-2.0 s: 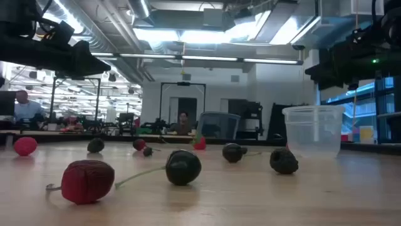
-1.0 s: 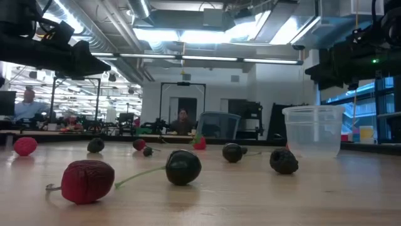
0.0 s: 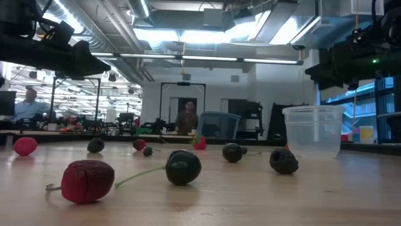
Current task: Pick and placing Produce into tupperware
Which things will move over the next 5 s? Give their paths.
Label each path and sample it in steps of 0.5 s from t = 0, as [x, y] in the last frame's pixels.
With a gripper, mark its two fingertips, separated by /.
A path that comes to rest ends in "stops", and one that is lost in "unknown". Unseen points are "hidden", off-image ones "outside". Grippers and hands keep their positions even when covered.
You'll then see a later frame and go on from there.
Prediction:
robot's left gripper: [103, 72]/[110, 69] [103, 72]/[110, 69] [103, 72]/[110, 69] [103, 72]/[110, 69] [103, 72]/[110, 69] [103, 64]/[110, 60] [104, 64]/[110, 60] [104, 65]/[110, 61] [104, 69]/[110, 66] stops
robot's right gripper: [305, 72]/[310, 78] [305, 72]/[310, 78] [305, 72]/[310, 78] [305, 72]/[310, 78] [304, 71]/[309, 78] [307, 23]/[307, 34] [289, 70]/[298, 73] [283, 105]/[292, 104] [283, 126]/[293, 123] [285, 141]/[294, 135] [287, 152]/[296, 146]

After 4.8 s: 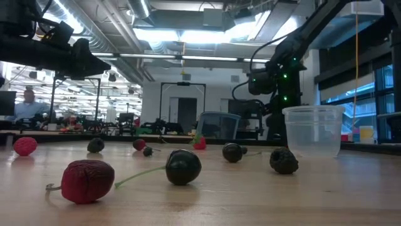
red raspberry: hidden hidden hidden hidden hidden [303, 91] [305, 94] [306, 114] [305, 124] [305, 137] [305, 146]
robot's right gripper: [287, 149]/[296, 142] [286, 153]/[296, 149] [286, 153]/[293, 150] [287, 153]/[291, 151] [287, 152]/[290, 151] [291, 110]/[293, 110] [304, 93]/[306, 94] [304, 116]/[305, 115] [303, 125]/[304, 123] [304, 128]/[304, 127] [304, 128]/[305, 126]

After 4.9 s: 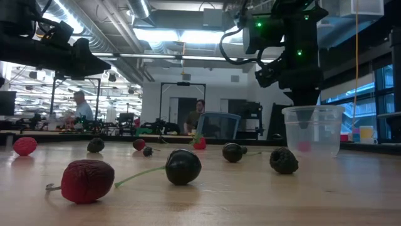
robot's right gripper: [304, 128]/[305, 126] [320, 113]/[320, 111] [247, 91]/[247, 91] [229, 106]/[229, 106] [240, 135]/[237, 133] [243, 137]/[238, 135] [242, 137]/[235, 134] [250, 157]/[243, 151] [247, 156]/[242, 152] [244, 155]/[240, 152] [243, 154]/[242, 153]

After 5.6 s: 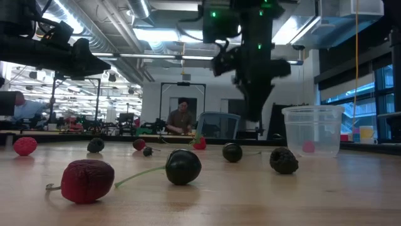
small dark berry: [253, 118] [287, 130] [298, 149] stops
red cherry: hidden hidden hidden hidden hidden hidden hidden [229, 140] [251, 104] [297, 83] [306, 120]
robot's right gripper: [253, 119]/[252, 119] [289, 85]/[289, 85] [315, 107]/[315, 107] [265, 76]/[265, 76] [224, 68]/[220, 75] [233, 140]/[225, 137] [234, 153]/[228, 150] [229, 151]/[226, 150] [253, 92]/[251, 93] [301, 85]/[299, 86] [304, 125]/[303, 124]

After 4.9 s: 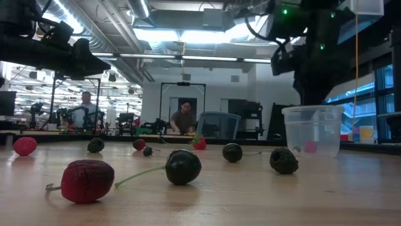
red cherry: [307, 117] [303, 124] [300, 132] [299, 146] stops
dark cherry: [232, 153] [232, 153] [232, 153] [232, 153] [232, 153] [232, 153] [232, 153] [240, 133] [272, 92] [294, 91] [299, 131]
robot's right gripper: [305, 122]/[304, 122] [300, 126]/[299, 126] [297, 125]/[296, 125] [277, 91]/[277, 94] [246, 84]/[241, 89] [253, 147]/[245, 146] [256, 161]/[252, 159] [260, 154]/[260, 154] [293, 65]/[293, 65] [316, 91]/[316, 91] [316, 127]/[316, 126]

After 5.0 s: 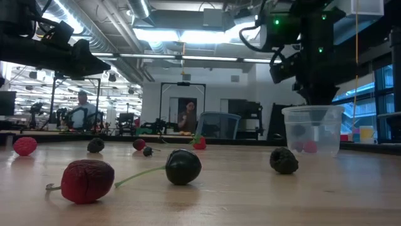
dark cherry: [299, 131] [299, 134] [309, 145] [311, 148] [311, 148] [311, 148] [311, 148] hidden hidden hidden [311, 148]
blackberry: [284, 161] [284, 161] [284, 161] [284, 161] [284, 161] [284, 161] [284, 161] [282, 161] [279, 160] [279, 146] [285, 103]
robot's right gripper: [316, 126]/[316, 126] [315, 129]/[315, 129] [322, 124]/[319, 123] [250, 59]/[250, 63] [255, 79]/[245, 88] [271, 85]/[249, 100] [279, 136]/[249, 141] [285, 173]/[256, 170] [296, 186]/[271, 180] [287, 182]/[275, 180] [282, 106]/[277, 112]

